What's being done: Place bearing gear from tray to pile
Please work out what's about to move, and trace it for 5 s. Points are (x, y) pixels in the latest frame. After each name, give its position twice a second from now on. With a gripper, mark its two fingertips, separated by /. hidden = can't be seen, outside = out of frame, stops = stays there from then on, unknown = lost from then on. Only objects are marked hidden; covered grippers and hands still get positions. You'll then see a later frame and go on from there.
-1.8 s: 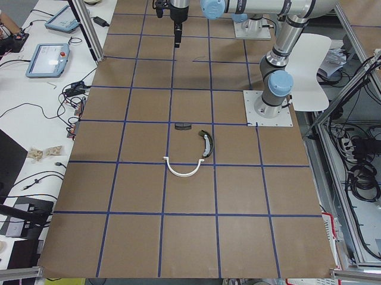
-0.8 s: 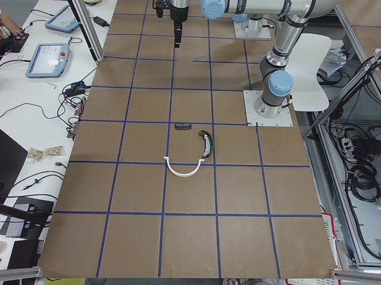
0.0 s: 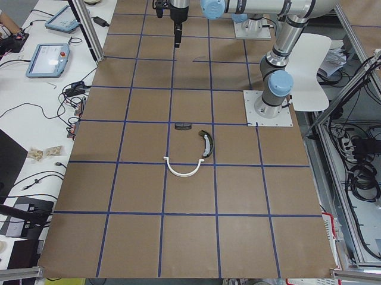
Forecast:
small black bearing gear: hidden hidden hidden (167, 27) (172, 37) (179, 50) (184, 61) stops
robot's left gripper: (177, 48)/(177, 35) (177, 48)/(177, 35) (177, 48)/(177, 35) (177, 48)/(177, 35) (177, 48)/(177, 35) (177, 48)/(177, 35) (177, 48)/(177, 36) (178, 52)/(178, 40) (182, 57)/(182, 46) (182, 61)/(181, 51) (186, 65)/(184, 56)
robot's right gripper: outside outside outside (167, 14)/(169, 13) (173, 39)/(176, 38) (180, 57)/(182, 55) (182, 62)/(184, 60) (177, 60)/(182, 55) (172, 34)/(178, 28) (177, 4)/outside outside

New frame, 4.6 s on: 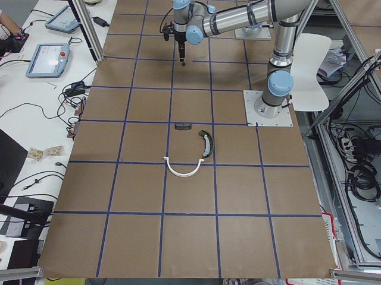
robot's left gripper: (182, 61)/(181, 51) (186, 65)/(184, 56) (183, 67)/(181, 58) (181, 67)/(181, 63) (182, 67)/(182, 65) (178, 63)/(178, 63) (180, 67)/(180, 63) (184, 67)/(184, 59) (180, 60)/(179, 51) (175, 47)/(175, 37) (174, 44)/(174, 34)
robot's right gripper: (178, 1)/outside outside outside outside outside outside outside outside outside outside outside

